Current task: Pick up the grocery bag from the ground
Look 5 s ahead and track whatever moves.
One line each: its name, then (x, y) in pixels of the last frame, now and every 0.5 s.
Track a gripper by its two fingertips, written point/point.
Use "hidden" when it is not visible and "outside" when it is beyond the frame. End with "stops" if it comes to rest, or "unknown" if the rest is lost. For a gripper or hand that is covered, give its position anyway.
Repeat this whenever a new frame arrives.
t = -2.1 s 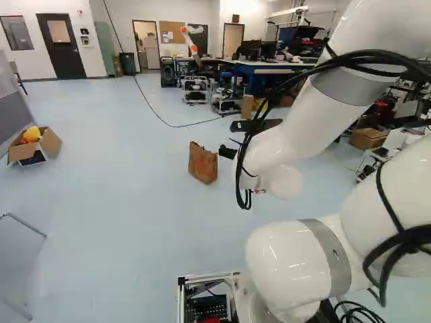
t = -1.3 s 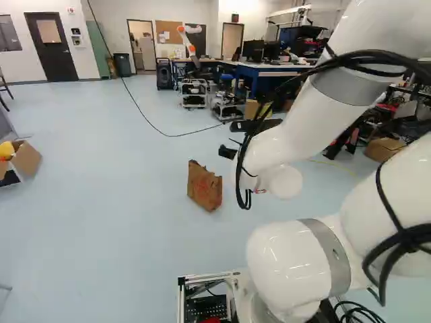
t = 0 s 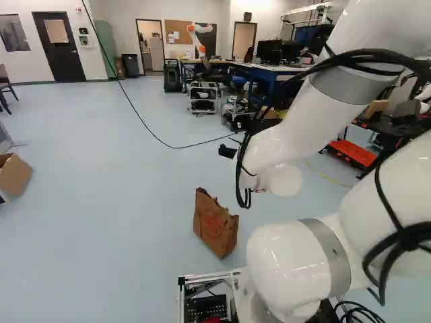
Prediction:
robot's right gripper: (221, 148)/(250, 147) (221, 146)/(249, 146) (218, 145)/(245, 145) (216, 154)/(241, 153) (212, 159)/(236, 156) (213, 165)/(235, 161) (211, 174)/(232, 168) (214, 188)/(233, 179) (211, 196)/(228, 185) (207, 201)/(224, 191) (205, 206)/(221, 195)

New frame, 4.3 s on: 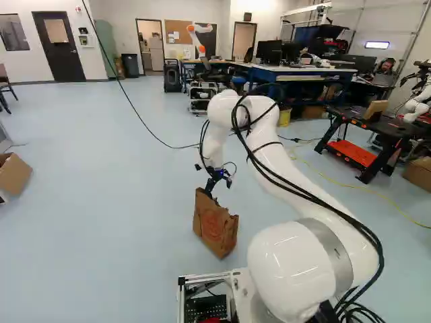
brown paper grocery bag: (215, 223) (215, 223) (215, 223) (215, 223) (216, 226) (216, 226) (216, 223) (215, 217) (210, 207) (205, 194) (200, 182)
robot's right gripper: (208, 199)/(225, 188) (206, 204)/(222, 193) (204, 209)/(219, 198) (203, 212)/(218, 202) (207, 211)/(215, 206) (211, 209)/(212, 209) (211, 208)/(212, 208) (211, 203)/(212, 202) (206, 194)/(207, 194) (202, 186)/(203, 185) (197, 172)/(198, 171)

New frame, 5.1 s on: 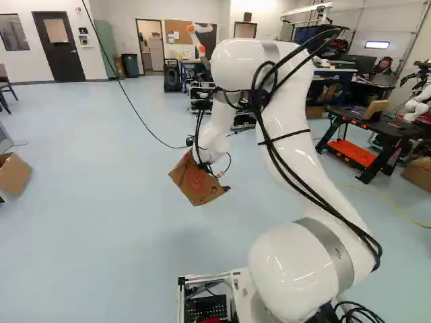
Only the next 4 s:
brown paper grocery bag: (198, 178) (194, 163) (192, 162) (194, 161) (200, 158) (210, 154) (219, 152) (224, 152) (226, 152)
robot's right gripper: (196, 169)/(198, 168) (193, 152)/(195, 152) (193, 152)/(195, 151) (195, 151)/(197, 151) (201, 148)/(203, 148) (213, 146)/(214, 146) (224, 145)/(226, 145) (231, 146)/(233, 146) (233, 146)/(235, 146)

